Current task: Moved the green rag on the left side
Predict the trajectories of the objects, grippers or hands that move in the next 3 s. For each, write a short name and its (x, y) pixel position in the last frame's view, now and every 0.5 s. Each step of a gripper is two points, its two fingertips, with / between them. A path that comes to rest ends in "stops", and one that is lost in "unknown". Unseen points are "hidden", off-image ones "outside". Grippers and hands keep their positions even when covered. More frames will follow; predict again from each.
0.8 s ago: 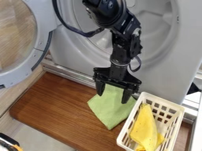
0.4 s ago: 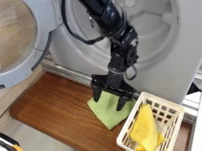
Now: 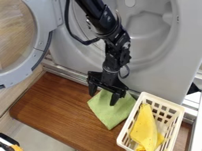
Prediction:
green rag: (111, 105) (111, 106) (111, 106) (109, 106) (96, 105) (80, 105) (70, 104)
black robot gripper: (92, 96)/(112, 106) (95, 110)/(115, 119) (95, 114)/(113, 123) (92, 114)/(110, 123) (78, 114)/(97, 121) (62, 115)/(80, 120) (52, 115)/(71, 120)

